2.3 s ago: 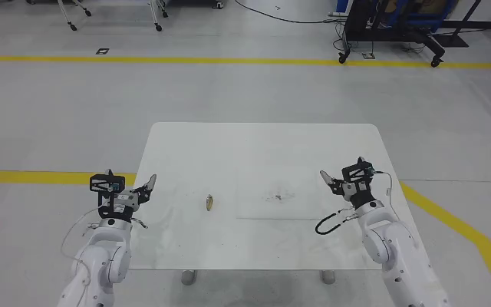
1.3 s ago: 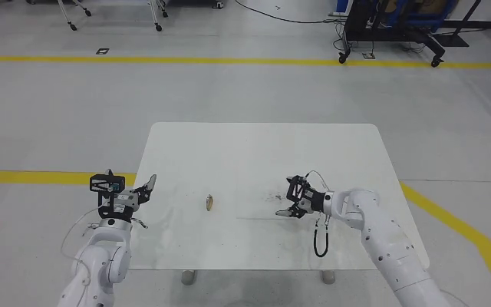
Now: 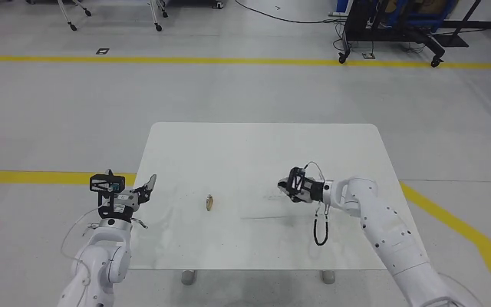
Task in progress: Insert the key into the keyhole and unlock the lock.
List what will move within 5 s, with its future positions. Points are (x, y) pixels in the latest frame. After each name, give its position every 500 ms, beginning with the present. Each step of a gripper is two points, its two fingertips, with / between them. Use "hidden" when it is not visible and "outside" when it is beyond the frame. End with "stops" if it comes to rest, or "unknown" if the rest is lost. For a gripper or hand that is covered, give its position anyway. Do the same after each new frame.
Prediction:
small silver key: (281, 190) (285, 174) (274, 177) (272, 166) (250, 176) (245, 177) (241, 178) (237, 179) (236, 179) (230, 172) (241, 183)
robot's left gripper: (112, 170)/(162, 177) (112, 170)/(162, 177) (132, 176)/(172, 177) (191, 174)/(210, 176) (221, 177)/(211, 172) (230, 178)/(228, 177) (235, 180)/(234, 180) (236, 181)/(236, 181) (235, 180)/(235, 180) (229, 173)/(229, 173) (239, 183)/(239, 183)
robot's right gripper: (278, 187)/(278, 187) (285, 171)/(285, 171) (276, 173)/(276, 173) (276, 160)/(276, 160) (254, 169)/(254, 169) (249, 170)/(249, 170) (241, 174)/(240, 174) (238, 174)/(238, 174) (238, 174)/(238, 174) (243, 170)/(239, 170) (242, 189)/(243, 178)

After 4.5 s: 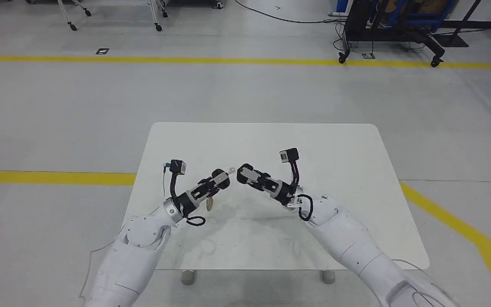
small silver key: (230, 172) (241, 183) (249, 202) (249, 204) (250, 206) (252, 203) (278, 177) stops
robot's left gripper: (229, 173)/(229, 173) (239, 183)/(239, 183) (246, 204)/(246, 204) (248, 204)/(248, 204) (249, 206)/(249, 206) (247, 202)/(248, 203) (236, 194)/(237, 195) (197, 182)/(226, 205) (200, 188)/(225, 206) (211, 198)/(212, 198) (209, 199)/(210, 199)
robot's right gripper: (243, 170)/(239, 170) (242, 189)/(243, 178) (254, 202)/(254, 191) (252, 208)/(252, 202) (251, 207)/(251, 205) (252, 203)/(252, 203) (280, 177)/(280, 177) stops

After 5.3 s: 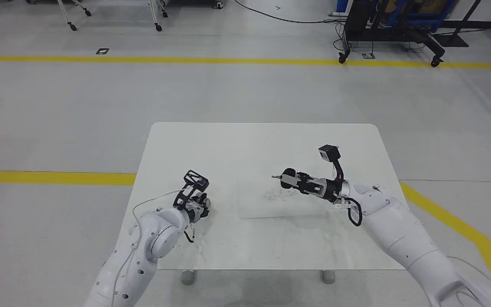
small silver key: (278, 177) (278, 177) (278, 177) (278, 177) (278, 177) (278, 177) (273, 175) (261, 170) (256, 168) (252, 167) (250, 171)
brass padlock: (207, 203) (210, 199) (213, 194) (215, 193) (213, 199) (214, 203) (221, 189) (228, 178) (229, 172) (231, 167) (233, 168)
robot's left gripper: (209, 200)/(210, 200) (206, 200)/(210, 203) (214, 192)/(215, 193) (217, 191)/(218, 191) (216, 196)/(217, 196) (216, 200)/(216, 200) (220, 189)/(220, 189) (233, 170)/(233, 169) (236, 160)/(236, 160) (238, 159)/(238, 158) (234, 161)/(233, 160)
robot's right gripper: (280, 177)/(280, 177) (280, 177)/(280, 177) (280, 177)/(280, 177) (280, 177)/(280, 177) (280, 177)/(280, 177) (280, 177)/(280, 177) (278, 176)/(278, 176) (264, 170)/(264, 170) (257, 166)/(257, 166) (255, 164)/(255, 164) (248, 177)/(248, 177)

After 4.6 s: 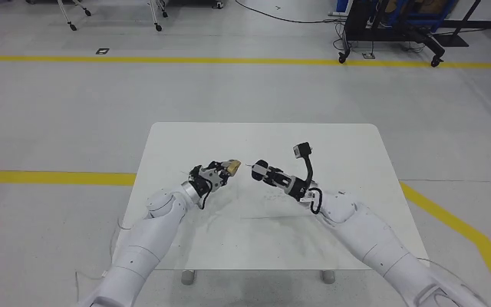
small silver key: (252, 167) (249, 172) (247, 177) (245, 178) (244, 178) (241, 179) (238, 179) (241, 173) stops
robot's right gripper: (253, 166)/(253, 166) (247, 178)/(247, 178) (249, 177)/(249, 177) (248, 177)/(248, 177) (248, 175)/(248, 175) (244, 178)/(244, 178) (239, 179)/(239, 179) (243, 173)/(243, 173) (239, 177)/(239, 177) (243, 173)/(243, 173) (242, 172)/(243, 172)

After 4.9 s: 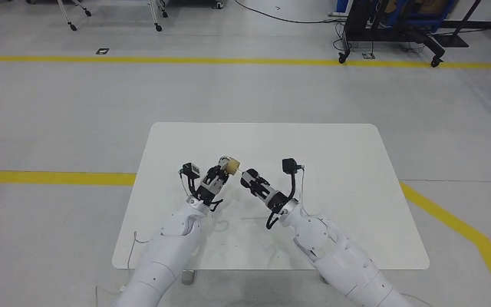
small silver key: (241, 173) (240, 174) (240, 175) (239, 175) (240, 175) (241, 182) (243, 187) stops
brass padlock: (230, 165) (230, 165) (230, 166) (231, 167) (233, 167) (234, 170) (235, 173) stops
robot's left gripper: (231, 156)/(231, 156) (231, 156)/(231, 156) (228, 155)/(228, 155) (232, 157)/(232, 157) (235, 160)/(235, 159) (234, 159)/(233, 159) (239, 166)/(239, 166) stops
robot's right gripper: (242, 173)/(242, 173) (244, 173)/(244, 173) (241, 177)/(242, 177) (241, 176)/(241, 177) (240, 177)/(240, 177) (241, 184)/(241, 184) (240, 192)/(240, 192) (244, 188)/(244, 188) stops

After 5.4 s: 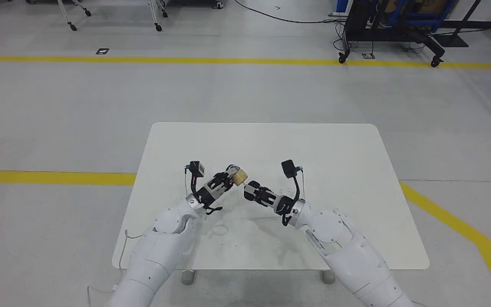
small silver key: (245, 184) (245, 183) (245, 179) (242, 174) (243, 173) (244, 175) (245, 177) (242, 173) (245, 177) (240, 170) (242, 172)
brass padlock: (238, 175) (239, 176) (240, 175) (237, 169) (237, 168) (238, 171) (240, 171) (236, 170) (239, 173) (234, 164) (236, 166)
robot's left gripper: (240, 166)/(240, 166) (241, 167)/(241, 167) (242, 168)/(242, 167) (238, 161)/(238, 161) (238, 161)/(238, 160) (239, 164)/(239, 164) (241, 163)/(241, 163) (237, 162)/(237, 162) (244, 166)/(244, 165) (235, 155)/(235, 155) (239, 157)/(238, 157)
robot's right gripper: (244, 186)/(244, 187) (245, 184)/(245, 184) (245, 182)/(246, 182) (242, 179)/(255, 188) (247, 177)/(253, 192) (248, 182)/(249, 182) (248, 182)/(248, 182) (248, 178)/(248, 178) (244, 177)/(244, 178) (248, 173)/(246, 176) (259, 172)/(241, 194)

